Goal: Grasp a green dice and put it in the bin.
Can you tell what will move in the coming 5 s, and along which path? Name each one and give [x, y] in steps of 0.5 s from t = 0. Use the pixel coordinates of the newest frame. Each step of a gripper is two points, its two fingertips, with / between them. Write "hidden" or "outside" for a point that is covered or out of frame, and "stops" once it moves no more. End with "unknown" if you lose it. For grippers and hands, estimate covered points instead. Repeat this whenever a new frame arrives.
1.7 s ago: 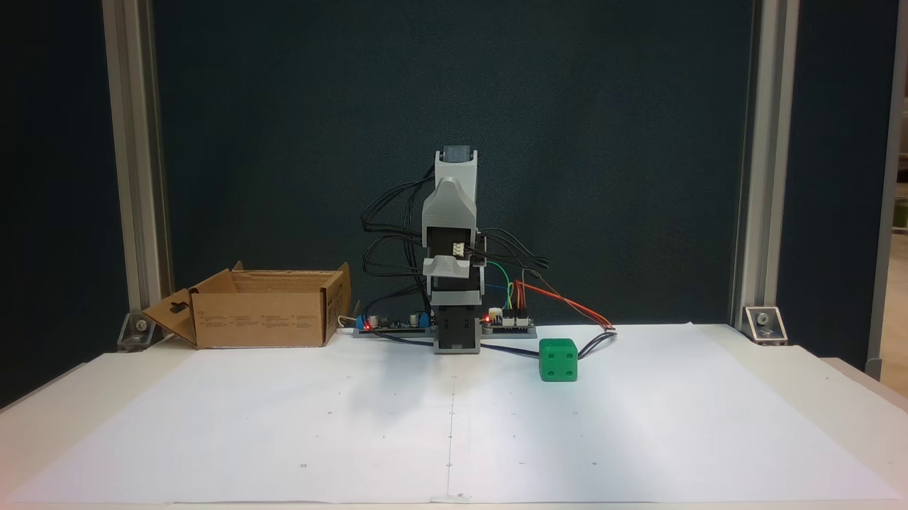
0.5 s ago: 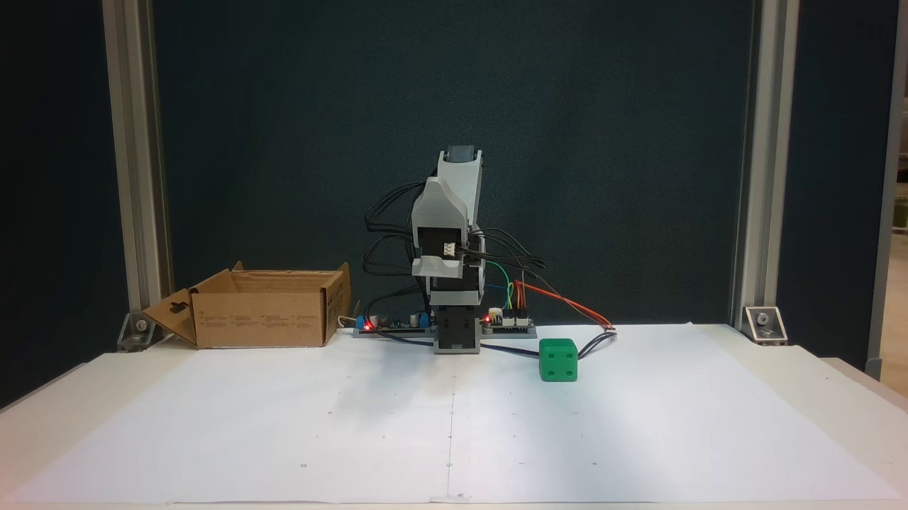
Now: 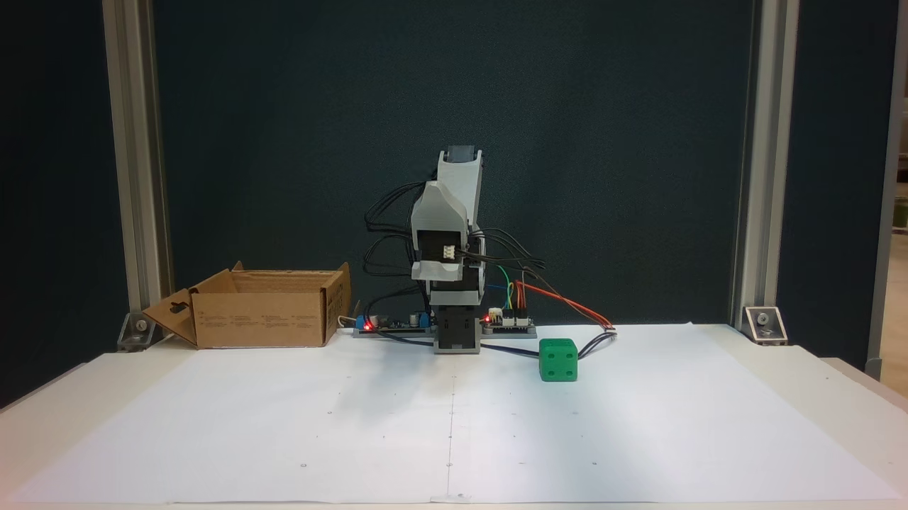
grey robot gripper: [433, 184]/[428, 271] [452, 264]/[448, 300] [477, 318]/[473, 314] [517, 283]/[508, 280] [544, 281]/[526, 278] [557, 290]/[533, 284] [554, 292]/[540, 285] [550, 292]/[548, 285] [558, 295]/[553, 288] [560, 308]/[554, 301] [562, 322]/[555, 314]

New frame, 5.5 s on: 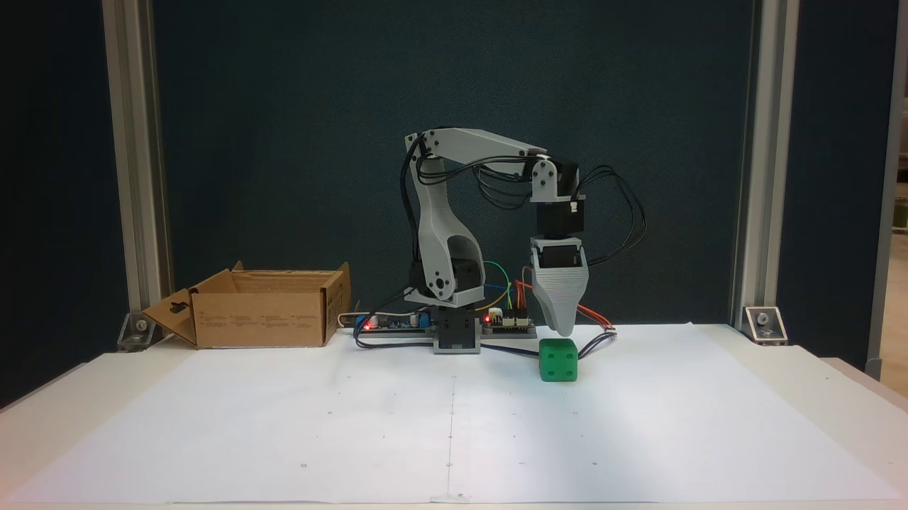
green dice: [559, 360] [559, 360] [559, 360] [559, 360] [559, 360] [550, 338] [534, 302] [518, 265] [410, 242] [291, 229] [263, 247]
grey robot gripper: [565, 336]/[556, 327] [565, 349]/[556, 340] [565, 362]/[555, 352] [565, 372]/[556, 361] [562, 378]/[556, 366] [547, 358]/[549, 346] [524, 323]/[538, 312] [501, 288]/[527, 277] [383, 259]/[424, 259] [261, 238]/[309, 248] [241, 253]/[281, 261]

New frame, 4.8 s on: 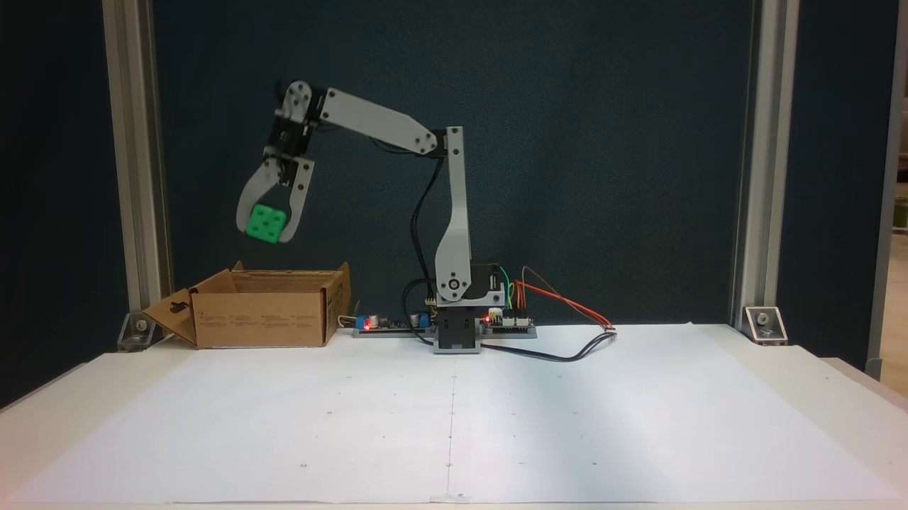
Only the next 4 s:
green dice: [267, 224] [258, 281] hidden hidden hidden hidden hidden hidden hidden
grey robot gripper: [243, 229]/[284, 241] [238, 288]/[278, 292] [197, 227]/[255, 258] [289, 138]/[333, 207] [377, 213]/[399, 252] [464, 329]/[463, 322] [463, 246]/[463, 329] [445, 173]/[443, 258] [447, 180]/[444, 265]

